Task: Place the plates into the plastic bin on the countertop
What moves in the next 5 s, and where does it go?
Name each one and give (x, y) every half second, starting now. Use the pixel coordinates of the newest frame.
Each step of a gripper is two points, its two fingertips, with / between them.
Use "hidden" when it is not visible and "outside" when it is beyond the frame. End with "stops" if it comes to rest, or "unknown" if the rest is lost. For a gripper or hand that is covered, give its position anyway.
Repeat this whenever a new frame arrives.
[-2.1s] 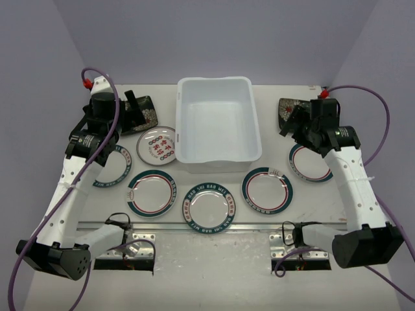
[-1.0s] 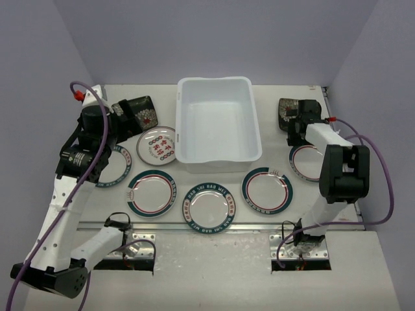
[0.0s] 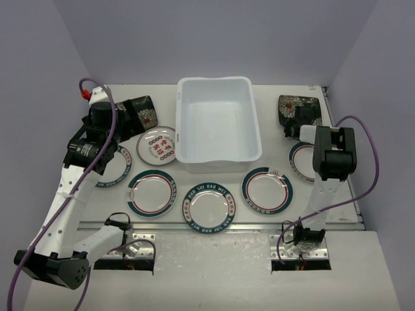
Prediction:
dark floral square plate: (300, 112) (294, 113) (292, 107) (271, 97) (238, 87) (218, 112) (213, 118) stops
robot's left gripper: (114, 130)/(139, 122) (113, 131)/(139, 122) (115, 132)/(141, 124) (119, 134)/(144, 126) (119, 136)/(144, 128) (116, 138)/(141, 132) (120, 140)/(145, 134) (121, 143)/(146, 137) (103, 134)/(123, 122) (107, 130)/(122, 118) (118, 123)/(123, 119)
robot's right gripper: (286, 126)/(286, 126) (284, 125)/(284, 125) (280, 121)/(280, 121) (275, 114)/(275, 114) (245, 103)/(245, 103) (235, 124)/(235, 124) (228, 126)/(228, 126) (217, 107)/(234, 114) (227, 93)/(246, 96) (225, 155)/(234, 157) (224, 150)/(229, 148)

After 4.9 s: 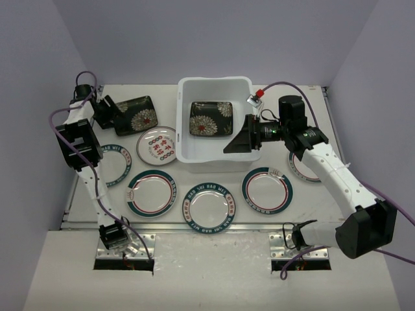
dark floral square plate: (135, 116) (140, 112) (135, 93) (140, 84) (194, 106) (212, 107) (229, 108) (216, 113) (215, 113) (214, 115) (212, 117)
robot's left gripper: (116, 124)/(124, 117) (122, 119)/(123, 119) (119, 100)/(119, 99) (120, 95)/(120, 94) (169, 108)/(169, 107) (169, 114)/(176, 100) (134, 126)/(152, 115) (135, 139)/(154, 129) (134, 146)/(154, 136) (130, 147)/(150, 137) (120, 138)/(142, 127)
robot's right gripper: (224, 150)/(229, 149) (224, 147)/(228, 146) (221, 138)/(227, 141) (210, 103)/(219, 107) (206, 100)/(216, 107) (221, 115)/(221, 115) (243, 107)/(243, 107) (229, 110)/(229, 110) (219, 105)/(232, 108) (218, 92)/(234, 96) (221, 88)/(240, 91)

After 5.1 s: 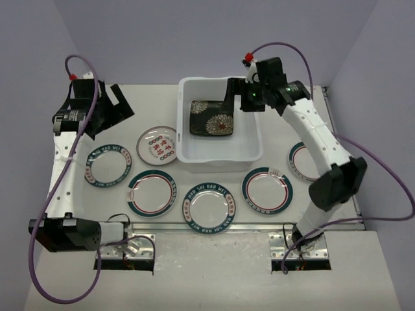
round plate with lettered green rim: (209, 208) (209, 208) (209, 208) (209, 207) (208, 202) (200, 173) (202, 141) (212, 113) (214, 117) stops
robot's left gripper: (109, 124)/(132, 113) (109, 133)/(131, 120) (118, 132)/(139, 120) (121, 133)/(141, 121) (120, 133)/(141, 122) (115, 128)/(136, 116) (122, 131)/(143, 120) (123, 141)/(144, 131) (123, 147)/(144, 139) (130, 137)/(150, 132) (136, 144)/(148, 140)
robot's right gripper: (222, 108)/(242, 108) (241, 196)/(256, 197) (228, 212)/(240, 215) (228, 211)/(231, 212) (229, 199)/(229, 199) (219, 188)/(219, 188) (231, 106)/(231, 106) (226, 109)/(231, 111) (217, 96)/(236, 99) (219, 96)/(238, 98) (222, 114)/(240, 114)

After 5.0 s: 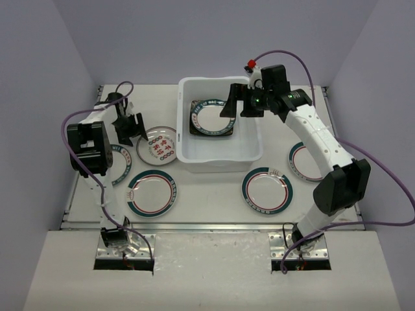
round plate with red characters: (158, 146) (159, 143) (159, 138) (149, 114) (160, 96) (199, 96) (221, 99) (220, 110) (217, 115) (213, 116) (213, 116)
robot's left gripper: (136, 144)/(148, 140) (143, 145)/(144, 145) (142, 142)/(142, 141) (133, 126)/(133, 126) (138, 97)/(138, 97) (169, 103)/(169, 102) (132, 110)/(152, 98) (121, 144)/(144, 135) (133, 155)/(154, 146) (177, 171)/(197, 168) (222, 197)/(241, 195)
robot's right gripper: (222, 114)/(240, 114) (223, 112)/(241, 112) (223, 112)/(241, 112) (220, 104)/(233, 106) (206, 87)/(217, 93) (212, 103)/(212, 103) (244, 100)/(244, 100) (232, 112)/(234, 113) (222, 101)/(241, 105) (227, 97)/(249, 99) (257, 130)/(280, 134)

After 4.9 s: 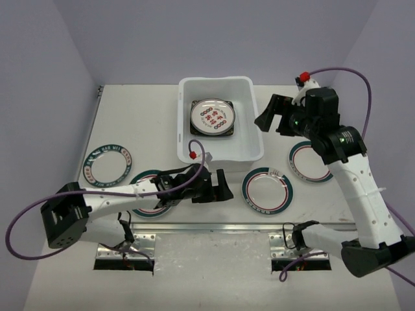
round plate with green and red rings: (267, 190) (267, 190) (267, 190) (267, 190) (268, 190) (270, 193) (270, 198) (256, 177) (196, 109) (206, 113) (211, 115)
robot's left gripper: (213, 196)/(232, 195) (245, 188)/(260, 185) (244, 203)/(263, 202) (233, 206)/(252, 202) (245, 197)/(257, 189) (249, 196)/(249, 196) (254, 204)/(254, 204) (225, 166)/(225, 166) (179, 113)/(179, 113) (190, 110)/(190, 110) (189, 100)/(206, 90)
robot's right gripper: (257, 120)/(279, 124) (260, 136)/(281, 141) (263, 139)/(285, 143) (263, 140)/(283, 146) (254, 160)/(269, 165) (250, 162)/(263, 166) (254, 152)/(267, 156) (266, 122)/(281, 126) (258, 127)/(276, 134) (261, 134)/(281, 141) (261, 143)/(283, 151)

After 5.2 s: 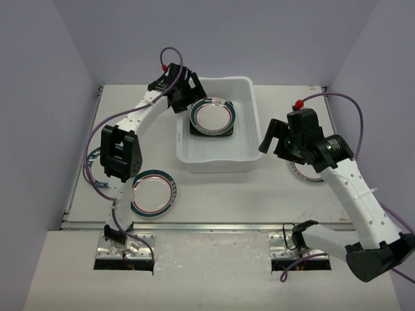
round plate with green and red rings: (313, 161) (313, 161) (313, 161) (313, 161) (314, 159) (299, 149) (245, 128) (213, 115) stops
robot's left gripper: (189, 107)/(207, 97) (172, 107)/(194, 101) (163, 143)/(186, 142) (164, 142)/(187, 142) (166, 143)/(188, 143) (162, 137)/(186, 137) (152, 134)/(176, 130) (133, 136)/(156, 123) (127, 150)/(150, 138) (132, 152)/(156, 142) (116, 126)/(142, 114)
robot's right gripper: (262, 147)/(286, 155) (283, 165)/(308, 164) (282, 167)/(303, 164) (288, 167)/(296, 165) (294, 163)/(295, 162) (297, 137)/(297, 137) (259, 110)/(259, 110) (212, 126)/(212, 126) (206, 124)/(209, 113) (212, 130)/(222, 112) (210, 129)/(227, 123)

